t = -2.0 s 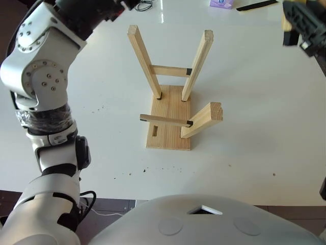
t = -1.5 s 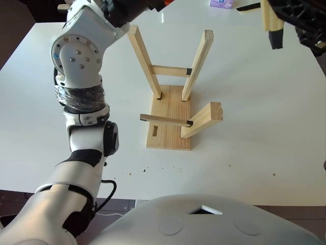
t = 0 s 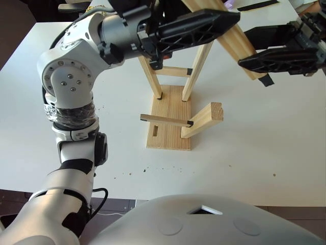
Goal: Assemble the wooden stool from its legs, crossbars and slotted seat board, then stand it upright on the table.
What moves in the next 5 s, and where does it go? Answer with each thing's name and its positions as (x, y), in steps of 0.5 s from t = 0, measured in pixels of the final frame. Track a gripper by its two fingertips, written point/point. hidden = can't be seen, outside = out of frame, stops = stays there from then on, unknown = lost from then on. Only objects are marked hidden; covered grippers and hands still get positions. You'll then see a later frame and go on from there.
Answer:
wooden stool with slotted seat: (175, 97) (175, 97) (175, 97) (175, 97) (175, 97) (175, 97) (174, 98) (173, 103) (172, 105) stops
wooden leg with black-taped tenon: (226, 30) (221, 26) (215, 8) (114, 31) (91, 95) (110, 119) (116, 127) (120, 129) stops
wooden crossbar with black-taped ends: (166, 120) (166, 120) (166, 120) (166, 120) (166, 120) (166, 120) (166, 122) (169, 128) (171, 131) stops
left gripper: (240, 15)/(223, 12) (235, 12)/(218, 9) (209, 0)/(198, 0) (142, 47)/(136, 33) (123, 111)/(121, 92) (135, 131)/(135, 112) (138, 138)/(139, 120) (141, 143)/(143, 125) stops
right gripper: (238, 63)/(239, 35) (233, 67)/(237, 37) (244, 77)/(244, 57) (251, 112)/(254, 95) (252, 131)/(255, 115) (250, 134)/(252, 117) (247, 136)/(248, 119) (239, 140)/(241, 122) (235, 143)/(237, 125) stops

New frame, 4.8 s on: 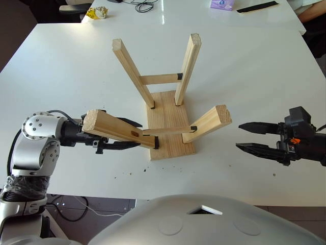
wooden stool with slotted seat: (172, 105) (171, 106) (171, 106) (174, 99) (177, 94) (180, 93) (183, 91) (185, 90) (185, 90) (183, 88) (182, 88)
wooden leg with black-taped tenon: (118, 130) (121, 130) (127, 130) (135, 123) (141, 116) (146, 114) (151, 111) (154, 110) stops
wooden crossbar with black-taped ends: (170, 131) (168, 131) (168, 131) (172, 122) (176, 115) (180, 113) (184, 111) (187, 109) (187, 109) (186, 107) (185, 107)
left gripper: (141, 144)/(143, 126) (142, 144)/(144, 126) (147, 144)/(148, 127) (153, 136)/(151, 119) (158, 129)/(154, 113) (162, 127)/(158, 111) (166, 125)/(162, 109) (168, 124)/(164, 107) stops
right gripper: (235, 144)/(238, 127) (235, 146)/(238, 128) (234, 146)/(236, 128) (233, 147)/(236, 128) (219, 135)/(224, 117) (195, 113)/(204, 98) (171, 92)/(183, 79) (165, 95)/(177, 85) (165, 96)/(177, 84) (166, 91)/(178, 78) (168, 98)/(179, 84)

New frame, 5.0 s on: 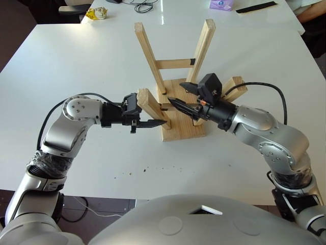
wooden stool with slotted seat: (182, 88) (182, 89) (182, 89) (183, 88) (183, 87) (183, 87) (183, 87) (182, 87) (182, 88) (182, 89) (172, 89)
wooden leg with black-taped tenon: (153, 108) (153, 108) (153, 107) (154, 106) (154, 105) (154, 106) (155, 107) (155, 109) (156, 111) (157, 113) (166, 112)
left gripper: (167, 121)/(162, 105) (167, 121)/(163, 105) (167, 120)/(163, 104) (168, 119)/(164, 103) (168, 119)/(164, 104) (168, 119)/(166, 105) (169, 120)/(167, 107) (167, 121)/(164, 107) (160, 119)/(152, 103) (152, 118)/(140, 100) (159, 117)/(146, 97)
right gripper: (168, 98)/(179, 84) (168, 100)/(179, 85) (167, 97)/(179, 82) (166, 86)/(179, 72) (166, 101)/(177, 86) (169, 72)/(182, 57) (199, 32)/(217, 21) (248, 64)/(266, 57) (250, 70)/(269, 64) (253, 77)/(272, 70) (227, 91)/(244, 83)

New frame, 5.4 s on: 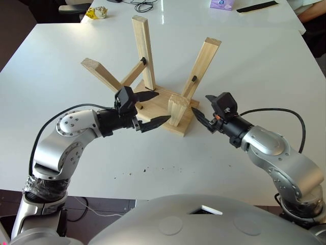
wooden stool with slotted seat: (159, 88) (159, 88) (159, 88) (161, 87) (162, 86) (162, 86) (167, 89) (175, 96) (176, 102) stops
wooden leg with black-taped tenon: (177, 109) (177, 109) (177, 109) (170, 108) (164, 107) (162, 108) (174, 112) (202, 120) (217, 124) stops
wooden crossbar with black-taped ends: (188, 90) (188, 90) (188, 90) (186, 93) (185, 95) (185, 95) (193, 96) (208, 100) (210, 103) stops
left gripper: (171, 116)/(159, 93) (174, 121)/(164, 97) (178, 117)/(170, 91) (178, 116)/(170, 91) (155, 114)/(146, 91) (125, 109)/(115, 90) (140, 110)/(131, 91) (151, 127)/(143, 106) (144, 140)/(138, 118) (135, 136)/(131, 117) (132, 131)/(129, 119)
right gripper: (191, 107)/(205, 96) outside outside outside (220, 56)/(233, 46) (225, 109)/(235, 97) (204, 139)/(210, 124) (205, 143)/(212, 129) (215, 142)/(224, 129) (222, 141)/(229, 130) (221, 137)/(226, 131)

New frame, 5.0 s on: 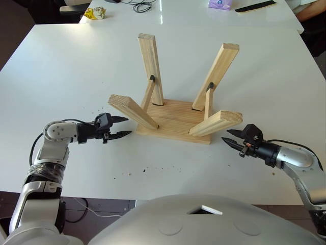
wooden stool with slotted seat: (175, 102) (177, 103) (179, 104) (180, 105) (182, 106) (181, 116) (180, 124) (180, 124) (180, 124) (180, 126) (180, 127)
wooden leg with black-taped tenon: (216, 123) (220, 122) (220, 111) (220, 100) (220, 89) (217, 100) (215, 108) (215, 108) (215, 108) (215, 111) (218, 113)
wooden crossbar with black-taped ends: (209, 103) (210, 103) (209, 103) (207, 103) (206, 103) (205, 114) (204, 123) (204, 123) (204, 123) (204, 126) (206, 127)
left gripper: (132, 131)/(129, 119) (138, 135)/(135, 122) (135, 140)/(133, 127) (133, 146)/(130, 132) (130, 151)/(127, 136) (123, 153)/(121, 139) (119, 157)/(118, 142) (127, 167)/(130, 148) (136, 174)/(138, 154) (142, 173)/(143, 156) (144, 169)/(143, 156)
right gripper: (221, 137)/(226, 131) (212, 142)/(216, 135) (220, 142)/(224, 134) (228, 142)/(233, 133) (236, 141)/(241, 132) (239, 155)/(243, 145) (236, 167)/(242, 156) (221, 172)/(230, 157) (219, 170)/(228, 154) (212, 171)/(221, 158) (207, 174)/(215, 163)

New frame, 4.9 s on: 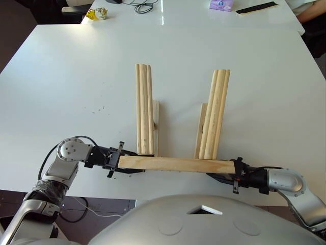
wooden stool with slotted seat: (179, 128) (186, 125) (185, 126) (180, 116) (178, 123) (181, 131) (183, 129) (182, 128) (180, 112) (202, 59) (202, 51)
wooden leg with black-taped tenon: (215, 115) (227, 108) (225, 99) hidden hidden hidden hidden hidden hidden (226, 62) hidden
wooden crossbar with black-taped ends: (205, 128) (212, 124) hidden hidden hidden hidden hidden hidden hidden hidden hidden
left gripper: (144, 170)/(145, 158) (141, 163)/(139, 151) (134, 166)/(130, 152) (119, 162)/(115, 151) (114, 167)/(110, 156) (117, 144)/(114, 143) (113, 134)/(114, 135) (105, 156)/(113, 145) (132, 192)/(138, 168) (154, 148)/(149, 132) (136, 105)/(119, 93)
right gripper: (206, 174)/(214, 163) (209, 175)/(218, 164) (221, 177)/(227, 164) (243, 164)/(247, 151) (250, 164)/(251, 151) (253, 154)/(254, 143) (260, 155)/(260, 145) (257, 157)/(257, 150) (216, 155)/(222, 150) (223, 101)/(232, 100) (241, 99)/(251, 97)

